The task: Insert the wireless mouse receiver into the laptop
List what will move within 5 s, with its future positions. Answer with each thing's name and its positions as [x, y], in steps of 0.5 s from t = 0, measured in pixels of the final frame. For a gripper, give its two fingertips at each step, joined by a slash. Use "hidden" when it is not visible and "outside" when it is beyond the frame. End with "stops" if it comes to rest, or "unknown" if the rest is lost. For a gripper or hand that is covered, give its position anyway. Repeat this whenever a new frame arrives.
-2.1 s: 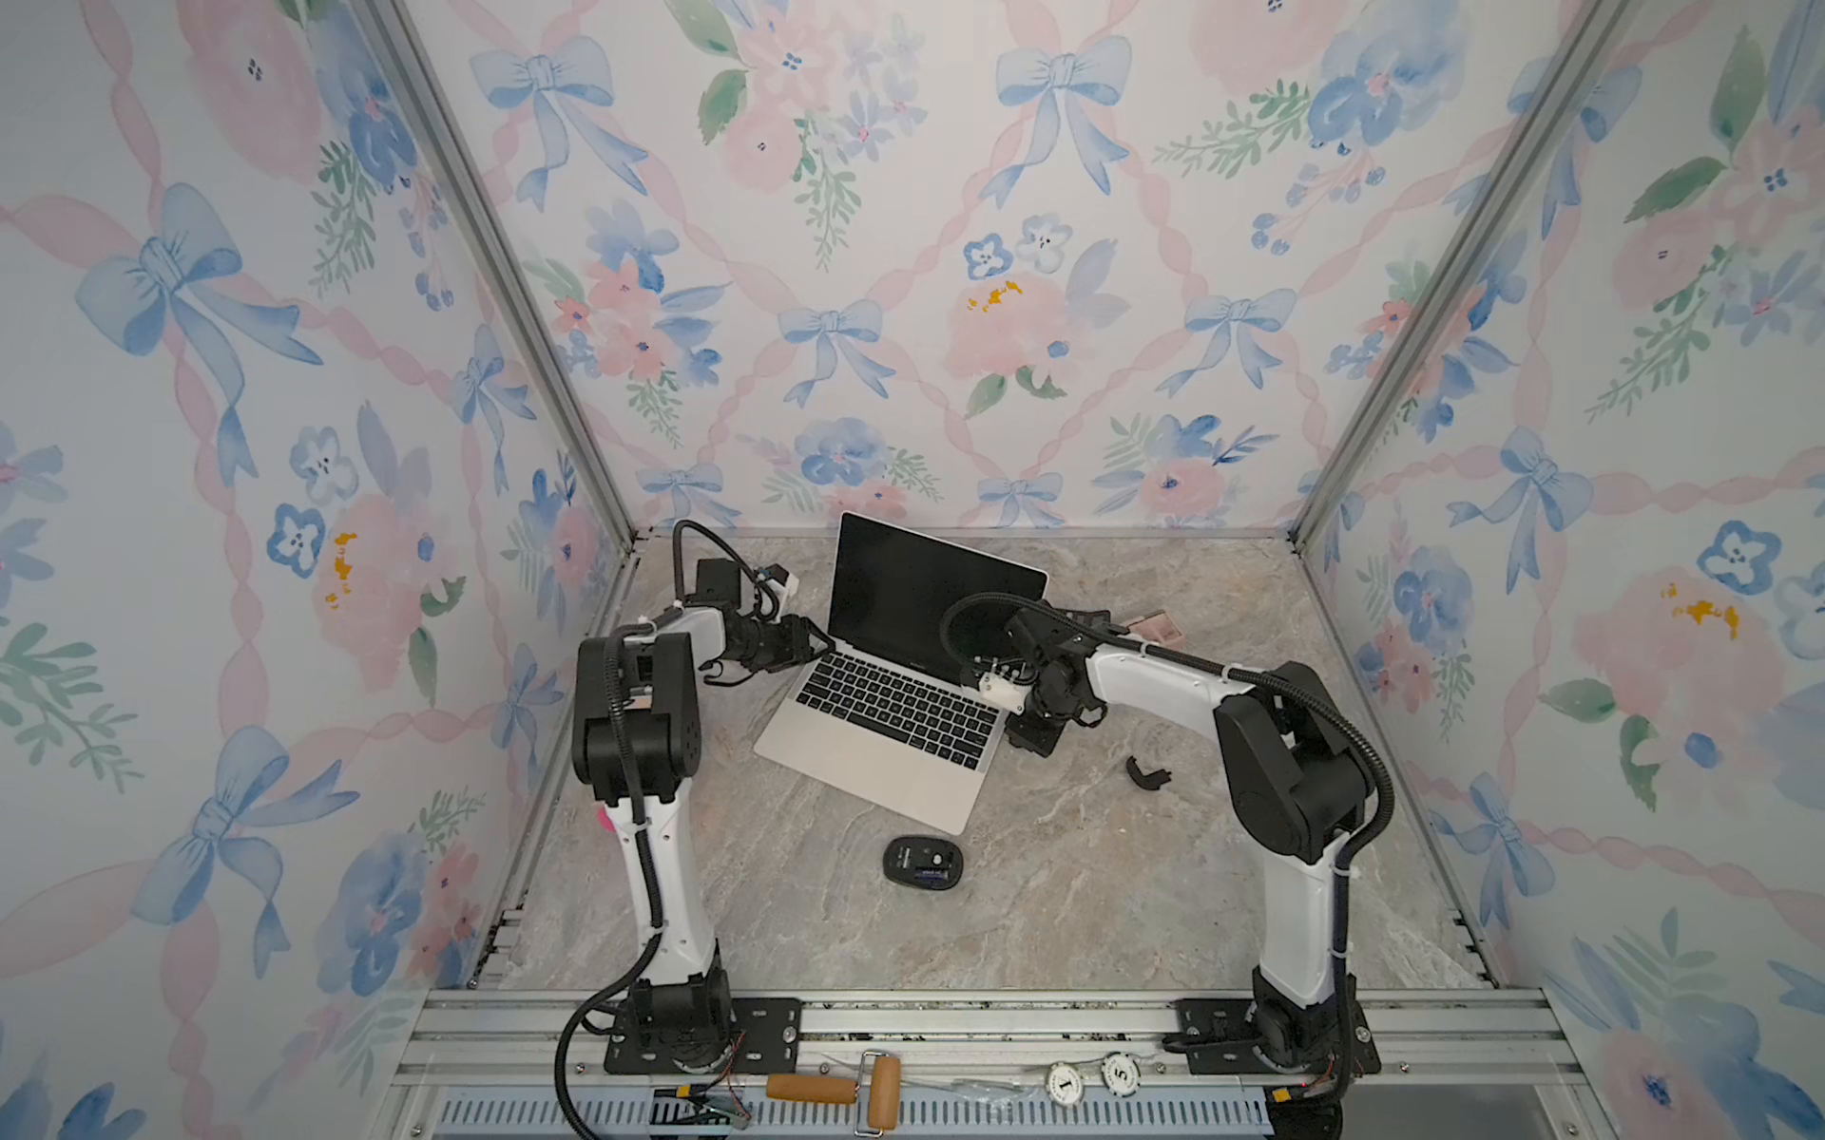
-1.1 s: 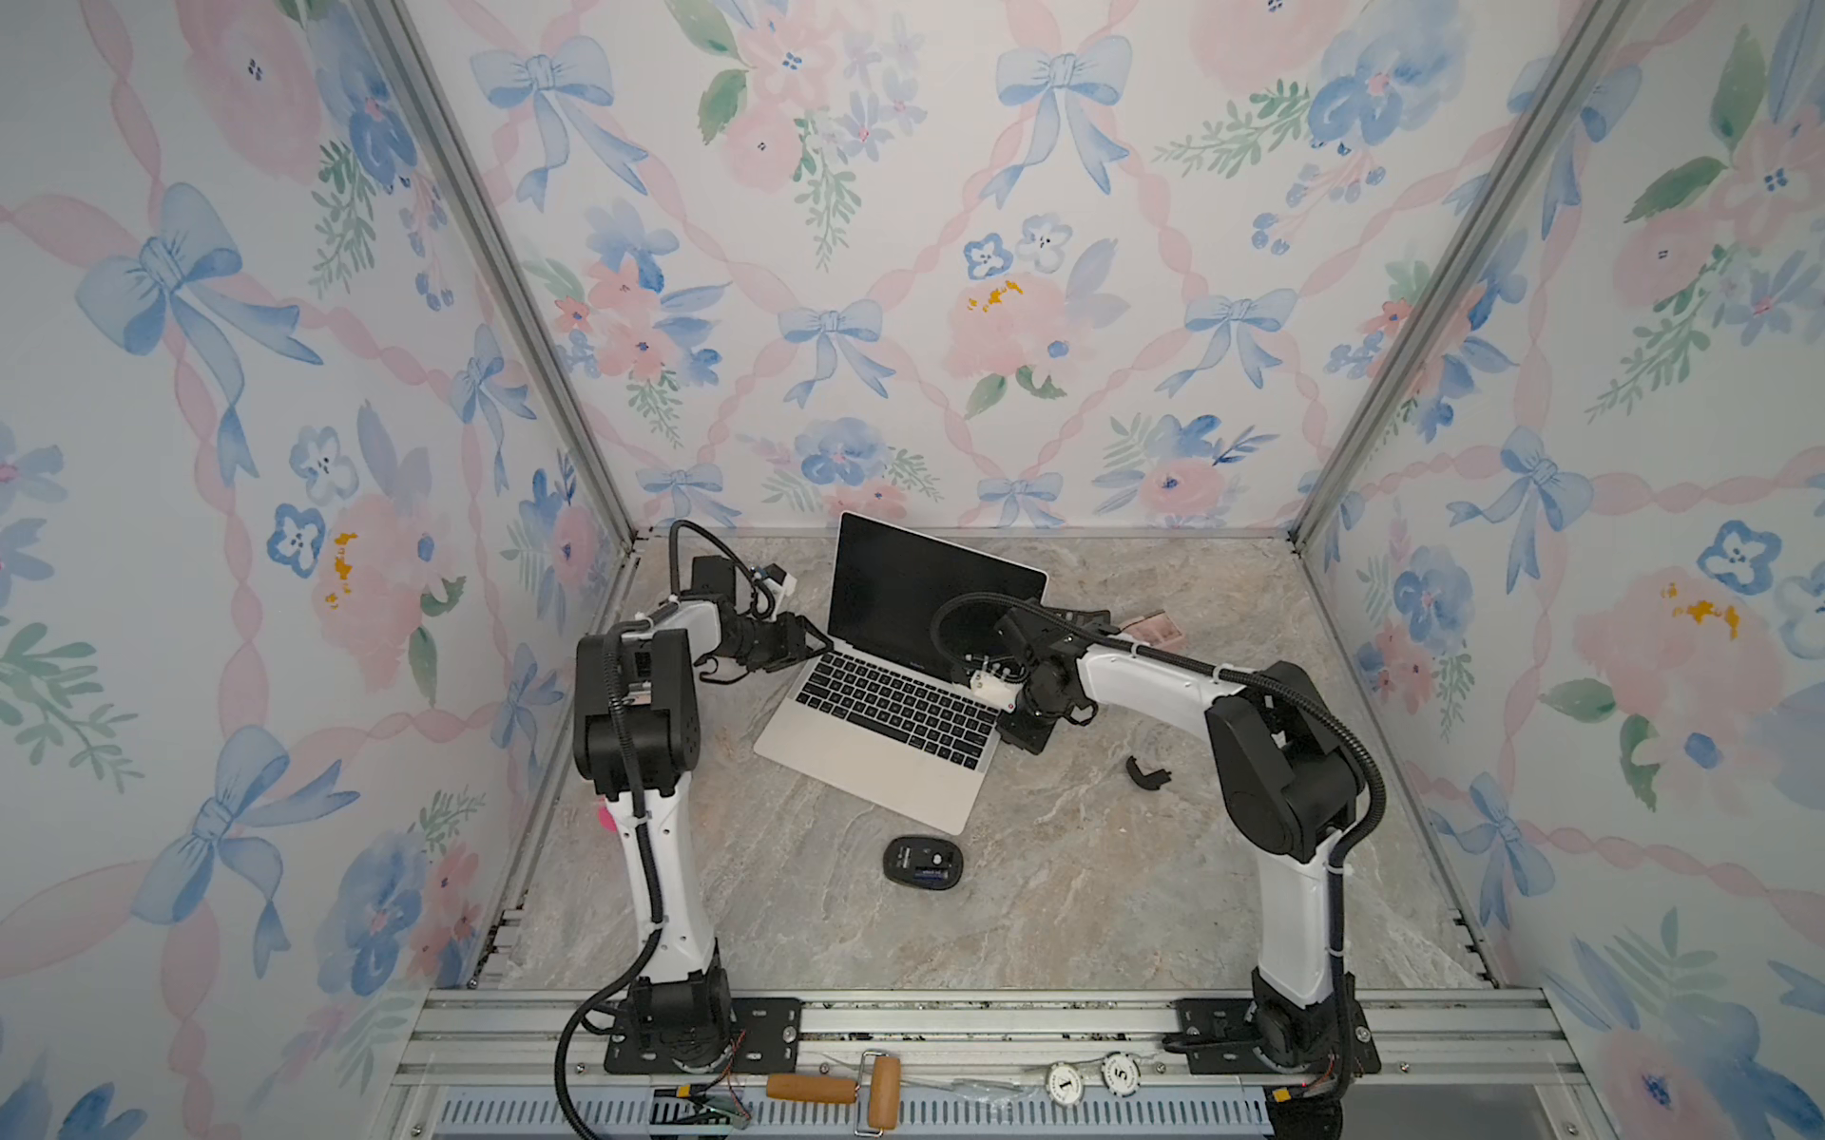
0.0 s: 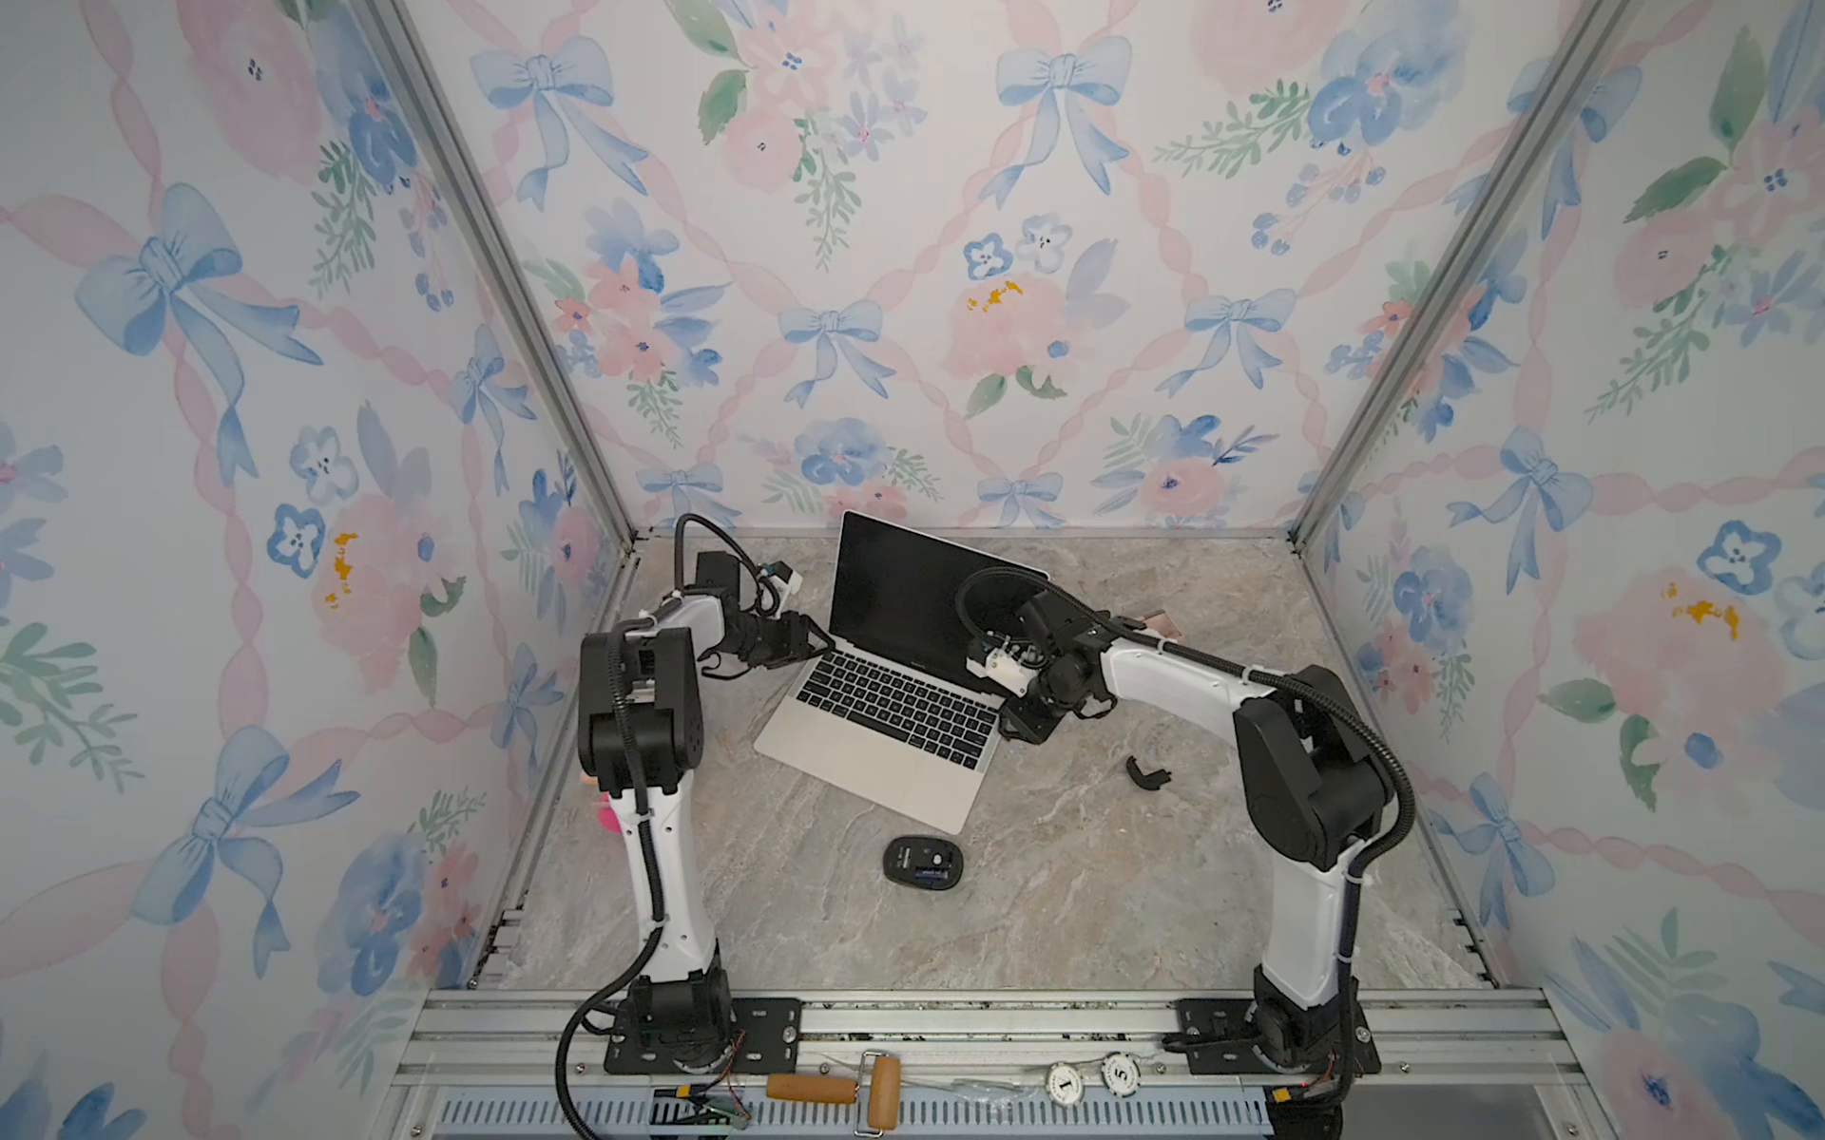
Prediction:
robot's left gripper: [816, 654]/[835, 648] [815, 654]/[834, 648] [812, 659]/[830, 652] [807, 666]/[827, 659] [795, 685]/[817, 675] [796, 710]/[821, 701] [809, 731]/[839, 721] [788, 729]/[828, 719] [892, 748]/[930, 804] [917, 830]/[920, 908] [937, 838]/[938, 884]
robot's right gripper: [1003, 732]/[1016, 717] [1028, 745]/[1033, 741] [1014, 741]/[1016, 739] [1007, 737]/[1010, 736] [1016, 737]/[1022, 735] [1018, 710]/[1024, 708] [1029, 704]/[1039, 701] [1053, 709]/[1066, 704] [1069, 757]/[1091, 752] [1090, 798]/[1120, 799] [1087, 797]/[1119, 798]

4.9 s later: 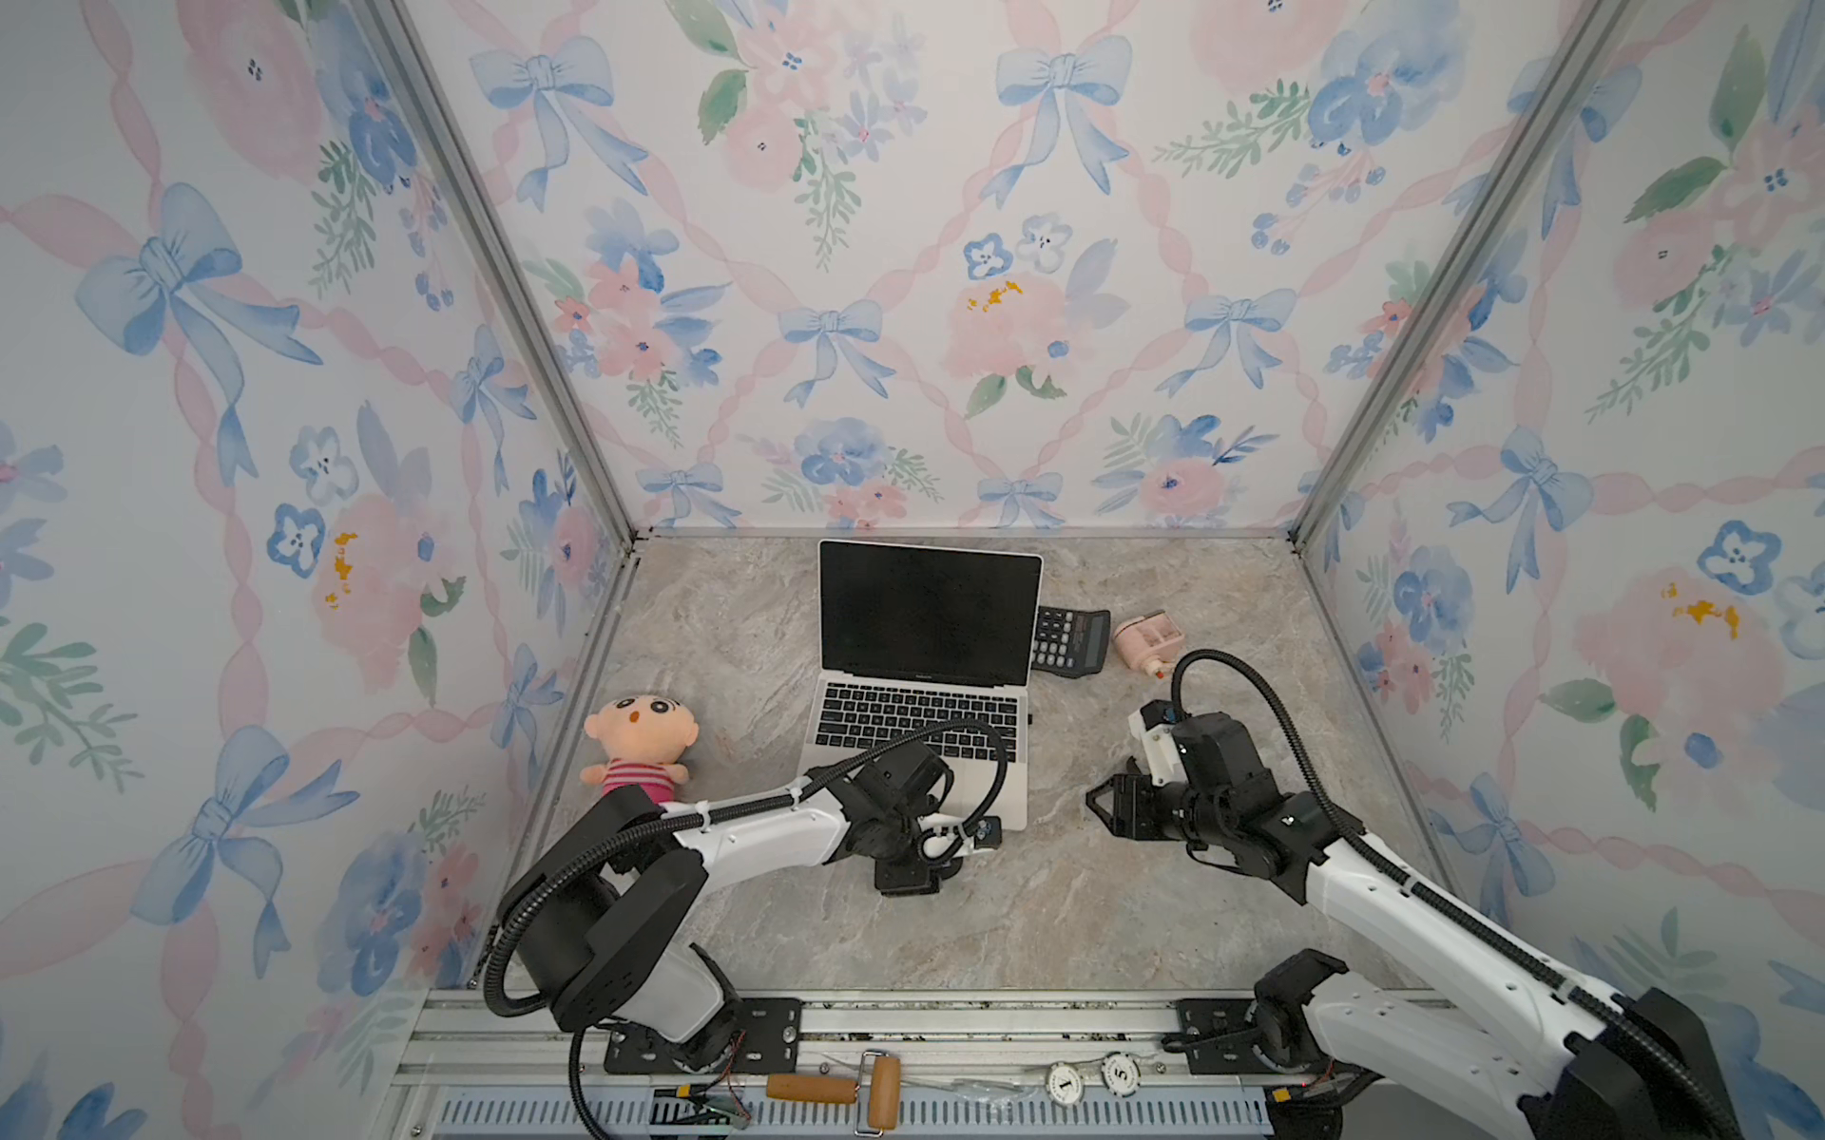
black wireless mouse: [924, 861] [955, 838] [1001, 812] [1009, 798] [1018, 784] [1018, 781] [1013, 786] [1009, 788] [1009, 787] [994, 795] [982, 806]
robot's left gripper: [935, 835]/[936, 887] [961, 815]/[972, 860] [1008, 792]/[1027, 829] [1022, 784]/[1040, 821] [992, 769]/[1023, 830] [989, 775]/[1013, 838] [997, 771]/[1021, 829] [1003, 772]/[1024, 824] [1006, 781]/[1021, 816] [978, 786]/[996, 823] [968, 797]/[986, 835]
robot's right gripper: [1088, 798]/[1121, 800] [1070, 797]/[1101, 804] [1032, 793]/[1060, 803] [1015, 797]/[1035, 807] [1024, 785]/[1035, 793] [1031, 781]/[1042, 787] [1026, 785]/[1036, 791] [1020, 783]/[1030, 790] [1019, 773]/[1038, 785] [1096, 740]/[1129, 744] [1125, 778]/[1150, 771]

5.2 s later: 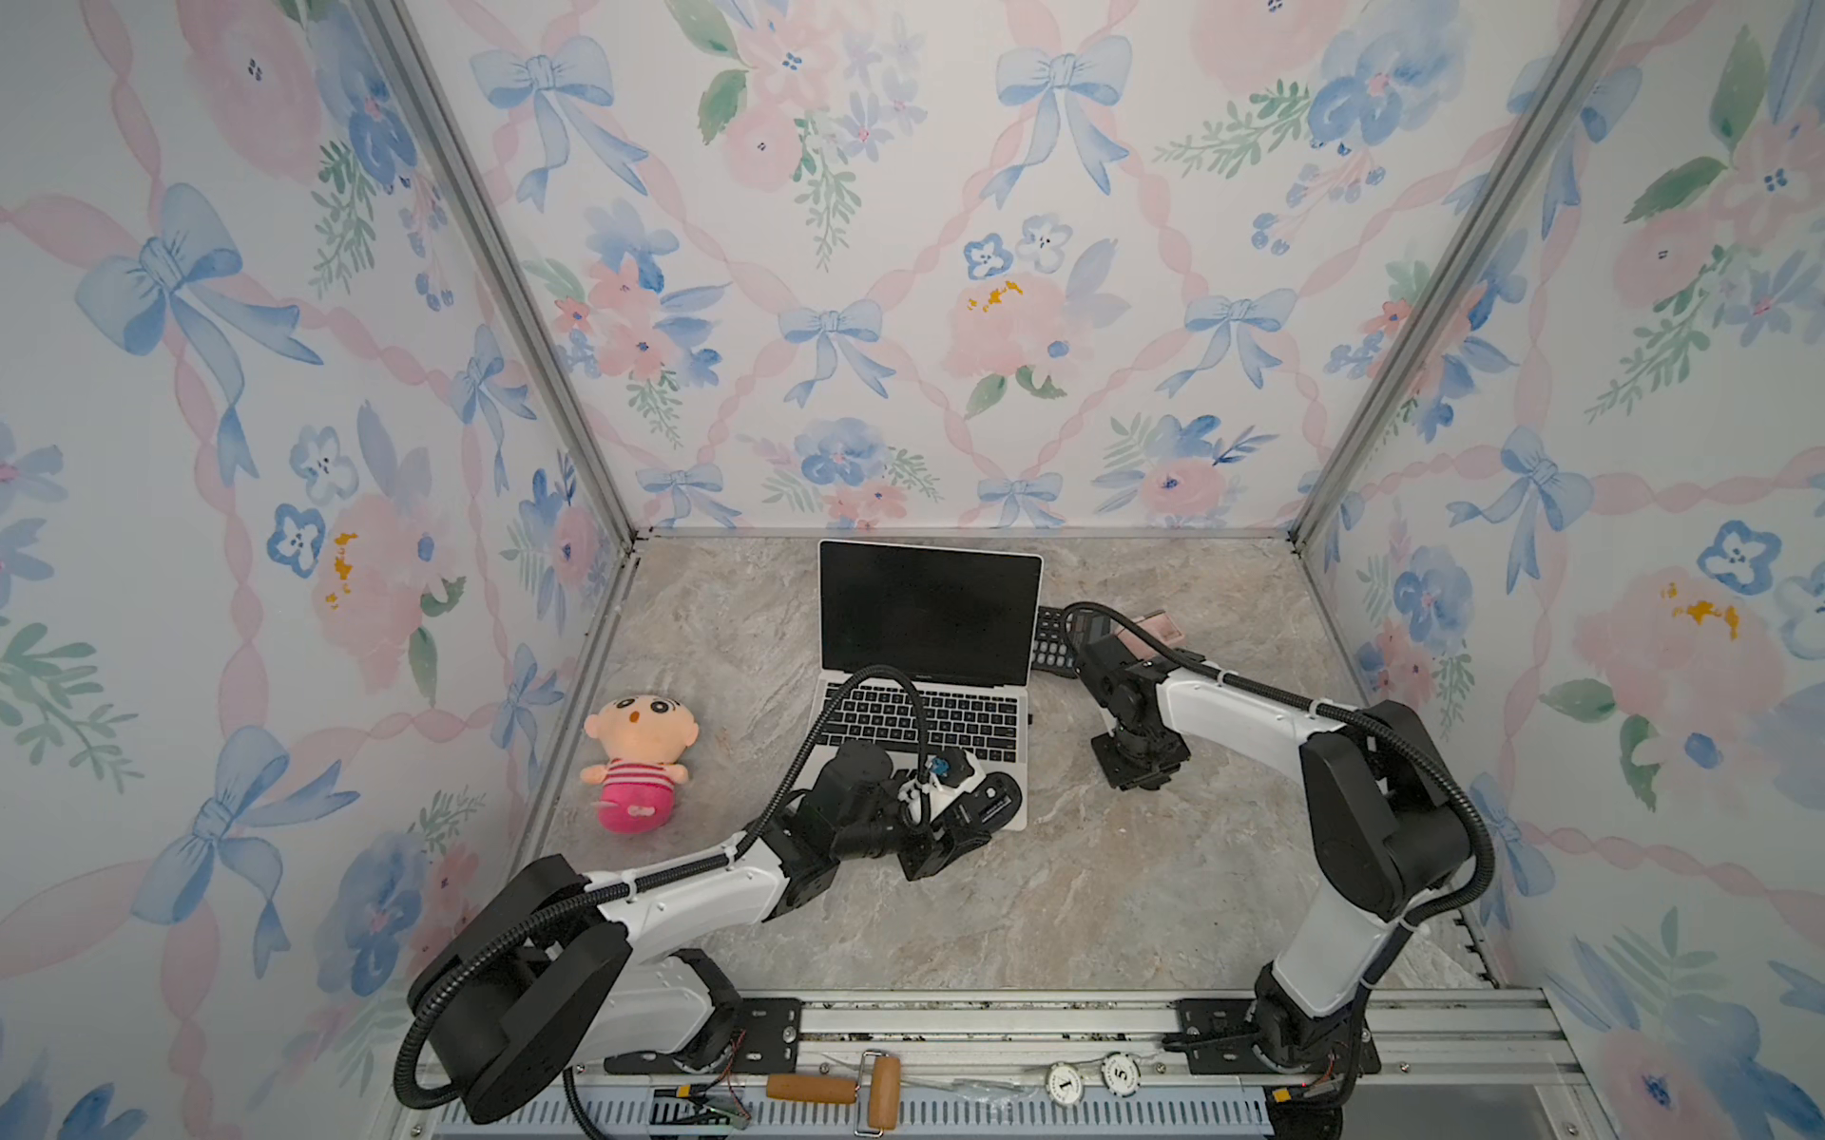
black mouse battery cover: [1146, 775] [1146, 775] [1102, 762] [1043, 761] [1018, 769] stops
robot's right gripper: [1126, 779]/[1148, 771] [1136, 772]/[1138, 771] [1099, 745]/[1101, 745] [1035, 760]/[1036, 760] [1016, 763]/[1017, 763] [1016, 766]/[1017, 767] [1018, 768]/[1023, 770] [1023, 761]/[1035, 763] [1019, 771]/[1047, 764] stops

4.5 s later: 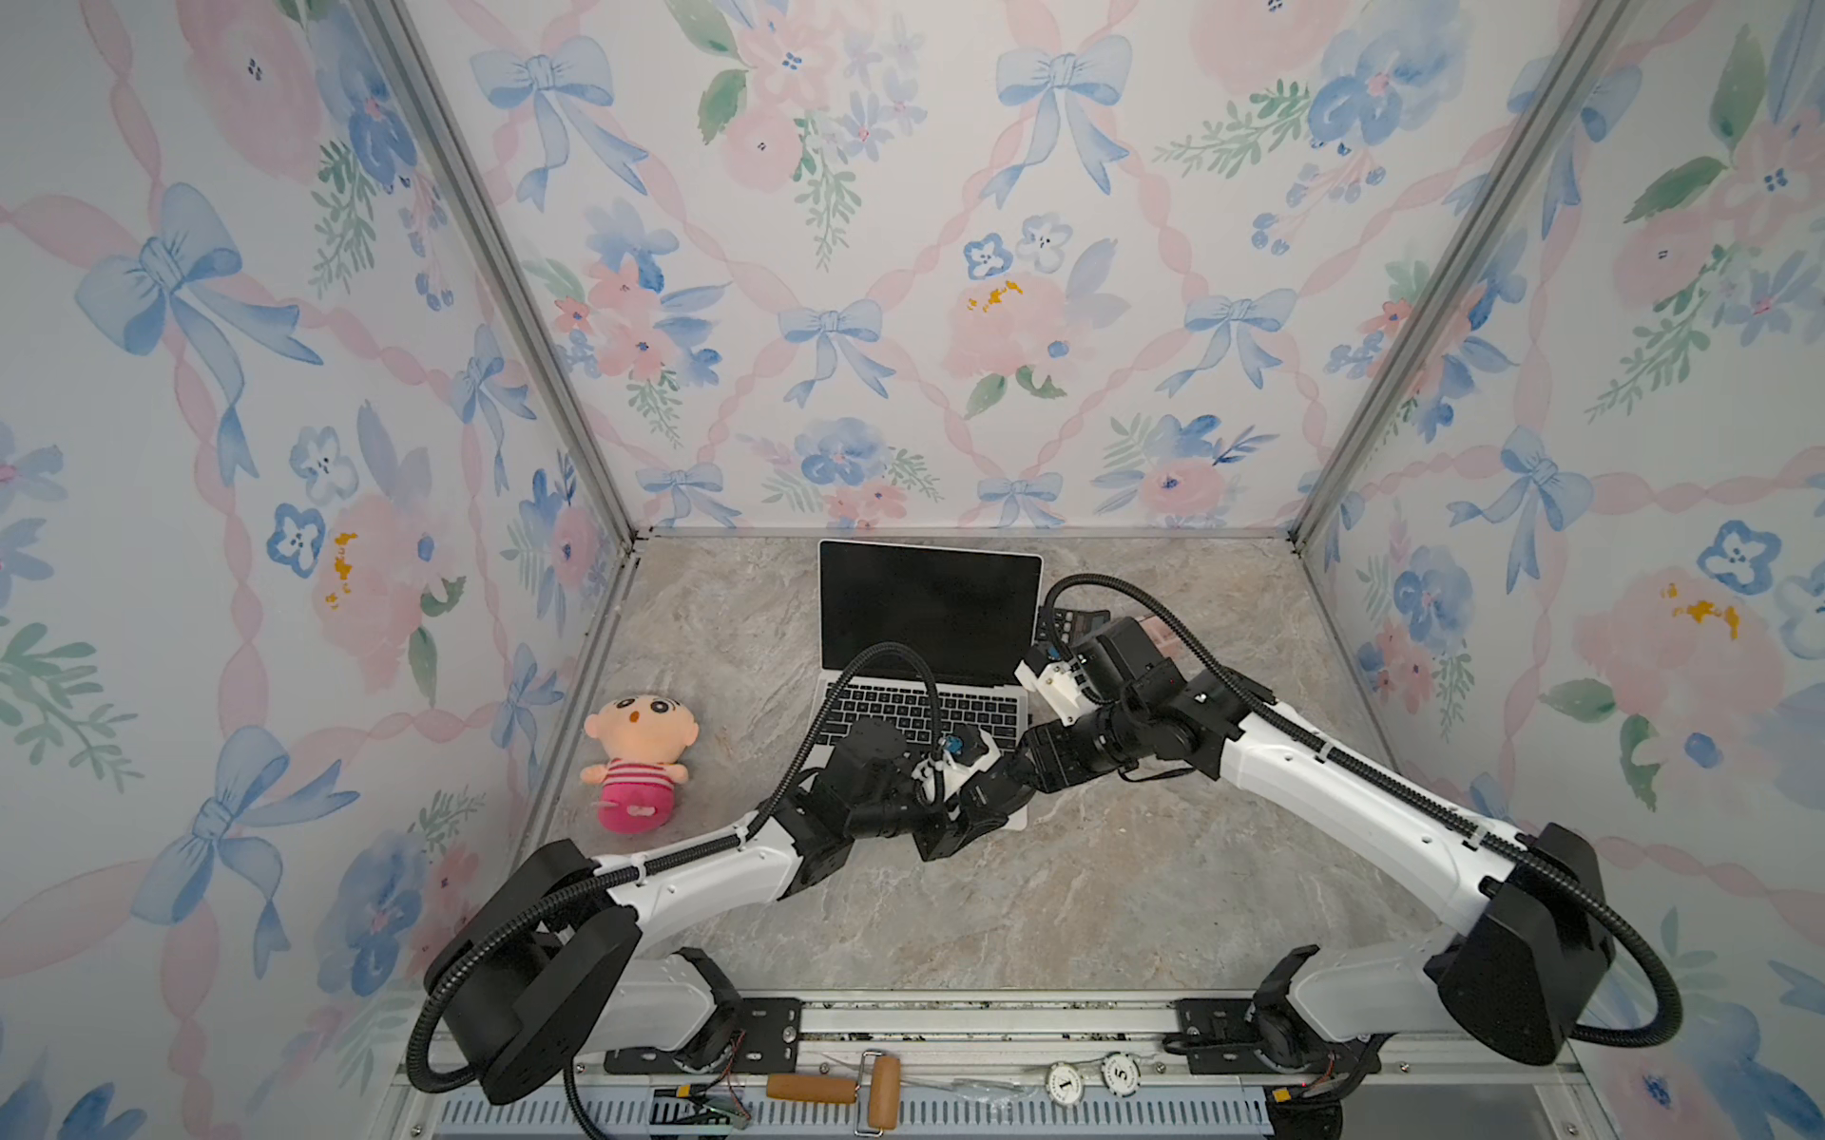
black wireless mouse: [995, 792] [995, 792] [995, 792] [995, 779] [995, 766] [998, 757] stops
black mouse battery cover: [1012, 775] [1012, 775] [1012, 775] [1011, 761] [1010, 747] [1012, 738] stops
robot's left gripper: [985, 780]/[1003, 818] [986, 779]/[1004, 817] [984, 781]/[1002, 819] [982, 779]/[1001, 816] [981, 764]/[1004, 797] [984, 758]/[1010, 785] [992, 755]/[1019, 782] stops
robot's right gripper: [1007, 773]/[1038, 762] [1007, 778]/[1034, 769] [1003, 781]/[1030, 772] [995, 784]/[1033, 770] [1033, 717]/[1064, 723] [1031, 705]/[1054, 718] [1025, 712]/[1042, 722] [1017, 716]/[1035, 728] [1024, 699]/[1051, 719] stops

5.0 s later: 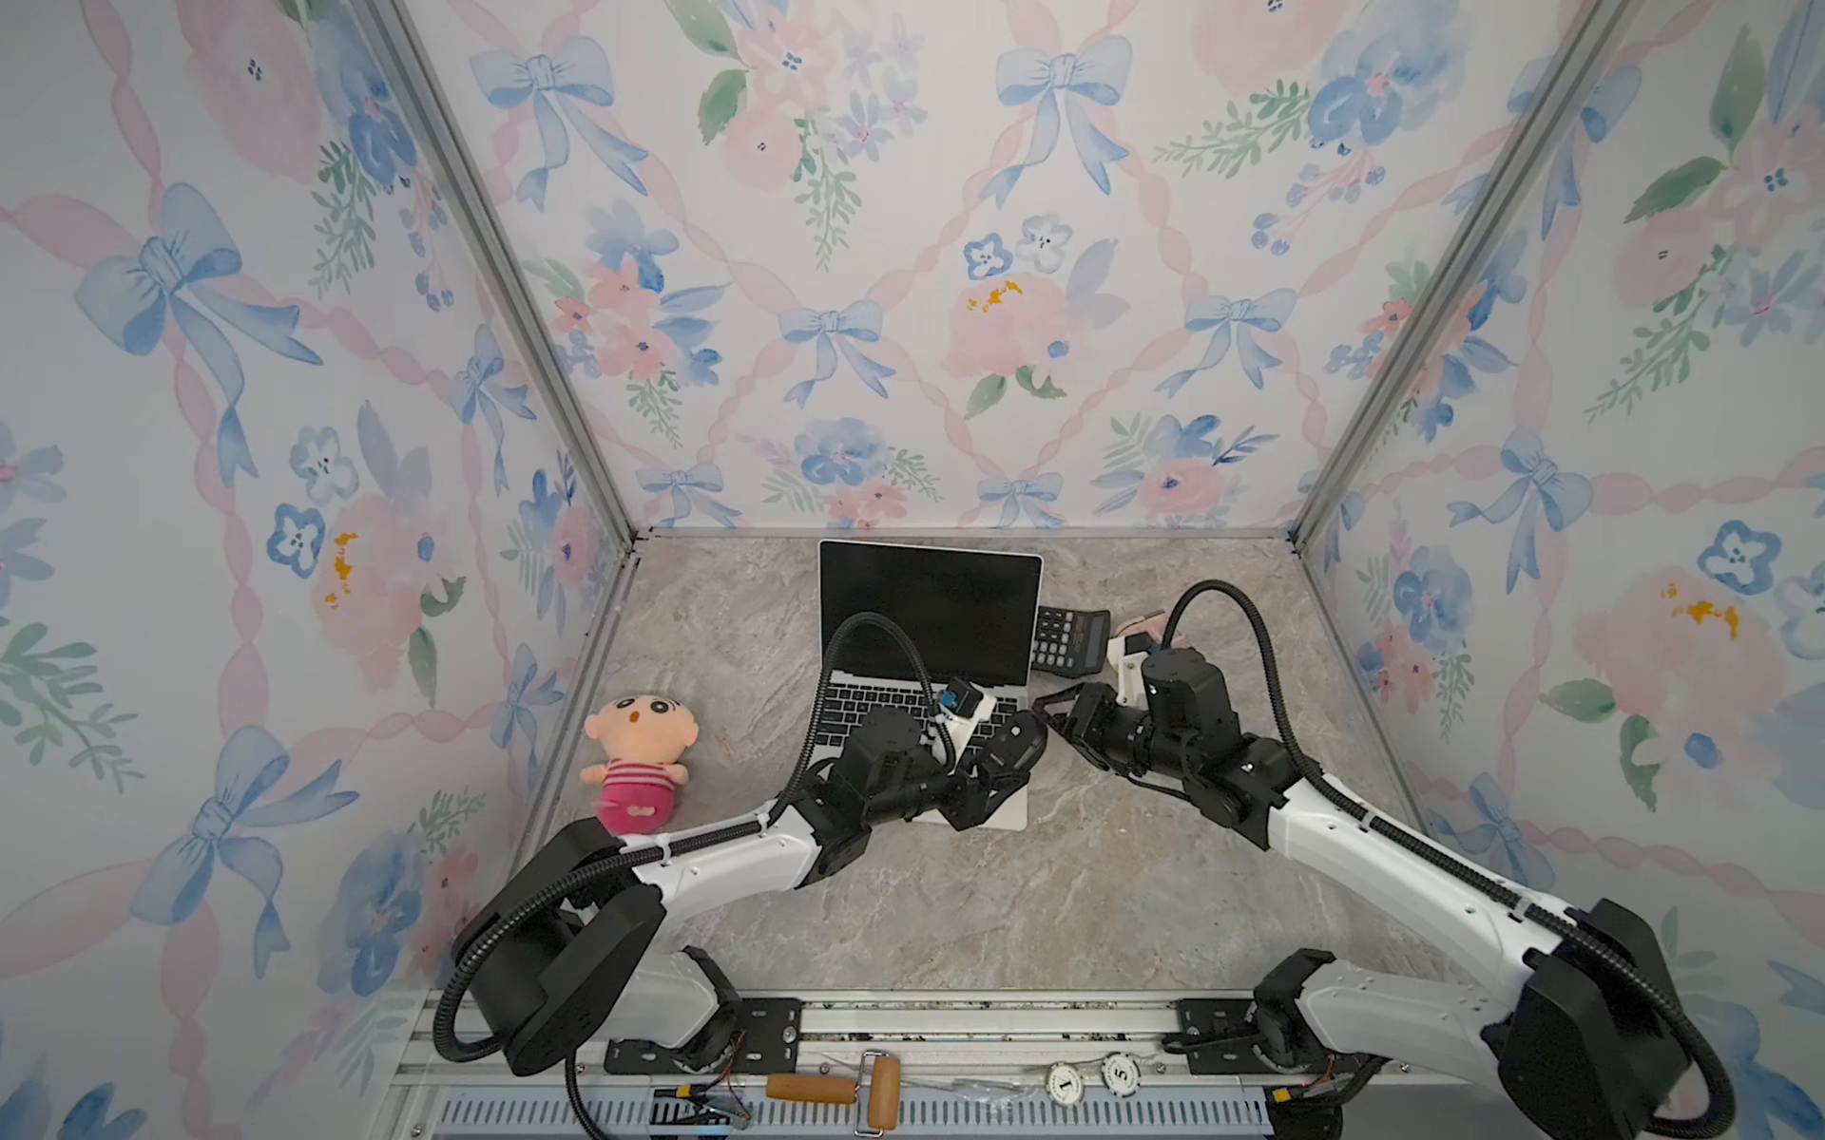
black wireless mouse: [1009, 750] [1008, 751] [1007, 752] [1007, 752] [1012, 738] [1028, 734] [1061, 727] [1097, 764] [1097, 782] [1102, 791] [1107, 800]
robot's left gripper: [998, 750]/[1025, 775] [1001, 747]/[1029, 770] [1000, 748]/[1028, 770] [996, 754]/[1025, 776] [1004, 734]/[1034, 756] [1012, 738]/[1039, 760] [986, 736]/[1035, 779] [915, 758]/[971, 790] [882, 764]/[941, 792] [829, 745]/[895, 758] [724, 708]/[798, 704]
robot's right gripper: [1036, 703]/[1053, 717] [1029, 703]/[1040, 714] [1031, 704]/[1038, 712] [1025, 712]/[1035, 720] [1011, 729]/[1045, 752] [1017, 728]/[1031, 738] [1054, 720]/[1073, 727] [1105, 771]/[1128, 767] [1105, 801]/[1132, 787] [1070, 777]/[1129, 757] [1226, 722]/[1305, 739]

